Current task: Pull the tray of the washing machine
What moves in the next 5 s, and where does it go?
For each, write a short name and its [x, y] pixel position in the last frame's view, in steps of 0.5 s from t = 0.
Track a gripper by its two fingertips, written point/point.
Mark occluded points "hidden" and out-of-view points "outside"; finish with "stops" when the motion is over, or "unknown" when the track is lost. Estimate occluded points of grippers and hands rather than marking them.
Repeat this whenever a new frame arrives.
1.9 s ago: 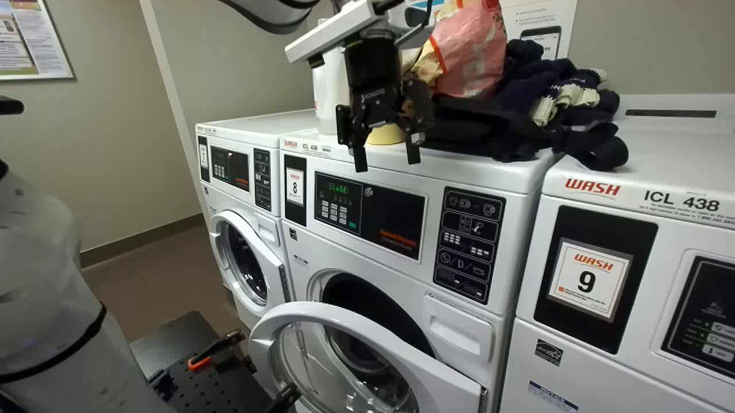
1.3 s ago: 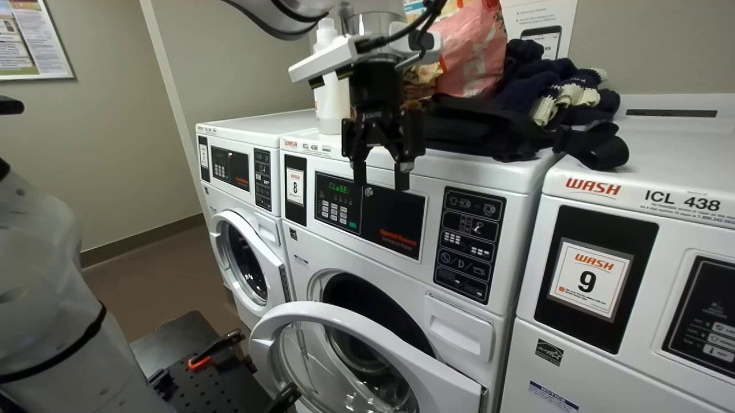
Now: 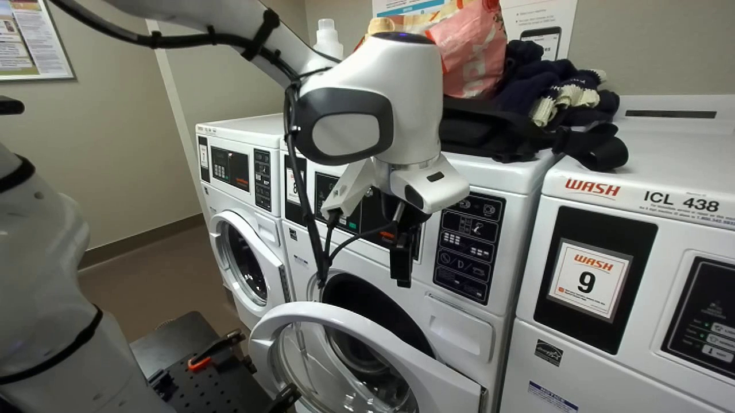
gripper: [406, 284]/[412, 247] [414, 307]/[435, 268] [413, 321]/[438, 284] [412, 328]/[438, 292] [418, 328]/[444, 293] [421, 333]/[448, 299] [419, 340]/[448, 307] stops

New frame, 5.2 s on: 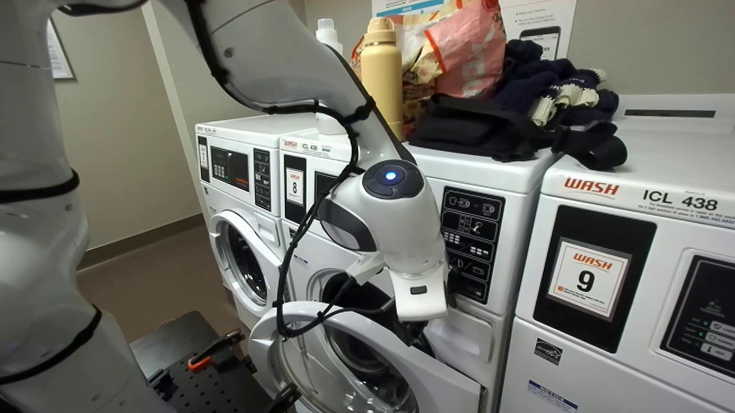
white detergent tray: [457, 329] [457, 329] [457, 329] [457, 329] [457, 330] [456, 331] [454, 332] [452, 334] [450, 337] [443, 344] [436, 351]
gripper: [421, 342]/[449, 308] [424, 344]/[450, 308] [425, 346]/[450, 309] [424, 347]/[447, 309] [418, 348]/[440, 311] [411, 345]/[432, 309] [401, 339]/[421, 305] [389, 348]/[412, 317] [383, 351]/[408, 321] [362, 371]/[390, 340] [340, 385]/[373, 354]

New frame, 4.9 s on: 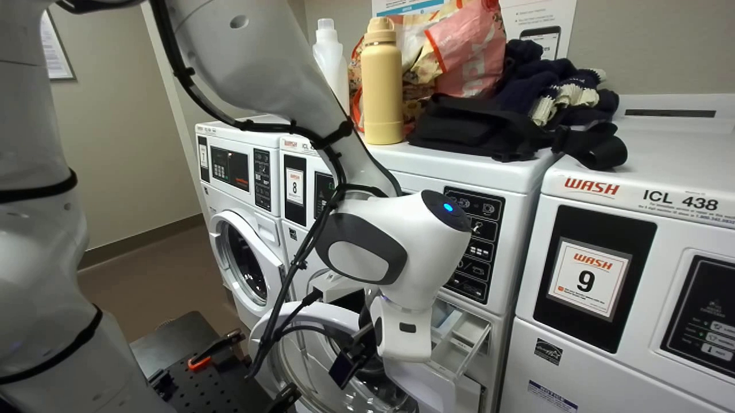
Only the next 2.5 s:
gripper: [343, 383]/[375, 352] [342, 384]/[376, 353] [351, 372]/[386, 341] [363, 356]/[397, 322] [378, 317]/[407, 281] [376, 261]/[400, 230]

